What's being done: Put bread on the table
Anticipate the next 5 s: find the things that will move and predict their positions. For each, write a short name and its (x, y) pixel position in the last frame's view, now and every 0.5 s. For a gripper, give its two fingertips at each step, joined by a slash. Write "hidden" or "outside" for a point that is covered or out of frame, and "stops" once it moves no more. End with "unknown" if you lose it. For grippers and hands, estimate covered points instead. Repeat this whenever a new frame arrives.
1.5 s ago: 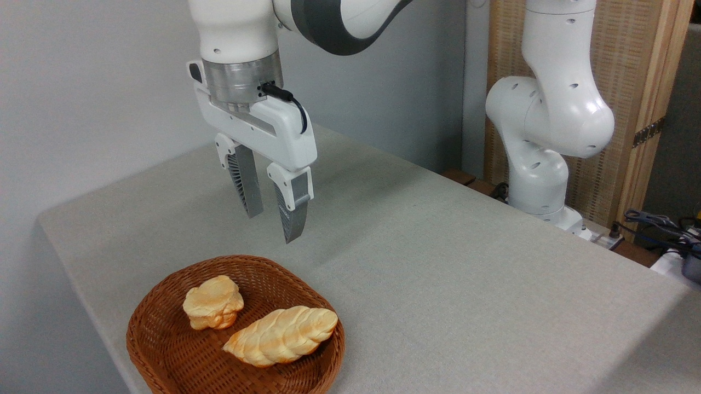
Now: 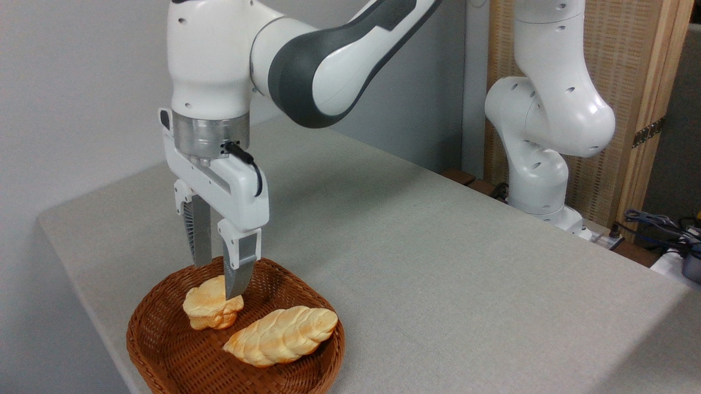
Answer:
small round bread roll: (212, 302) (212, 302) (212, 302) (212, 303) (212, 305) (211, 301) (207, 289) (203, 278) (245, 262) (288, 246) (307, 241)
robot gripper: (202, 265)/(231, 299) (201, 275)/(227, 307) (206, 285)/(229, 314) (210, 291)/(229, 316) (211, 293)/(226, 313) (210, 288)/(224, 307) (206, 275)/(219, 293) (203, 262)/(215, 280) (244, 248)/(256, 264) (285, 234)/(298, 248) (294, 227)/(309, 243)

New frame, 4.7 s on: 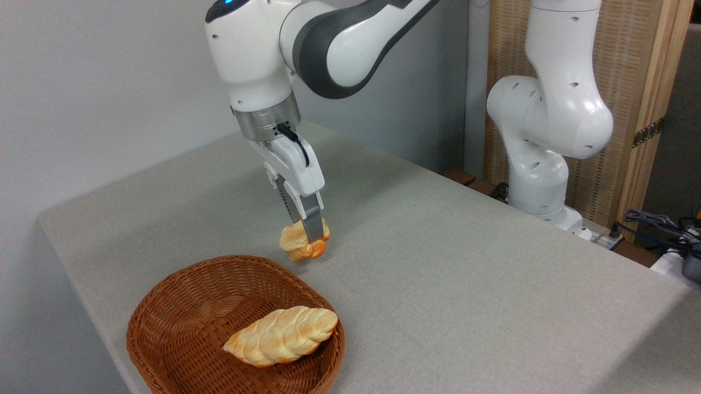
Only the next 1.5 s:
robot gripper: (301, 229)/(314, 242) (289, 225)/(306, 244) (277, 222)/(298, 246) (269, 220)/(292, 247)

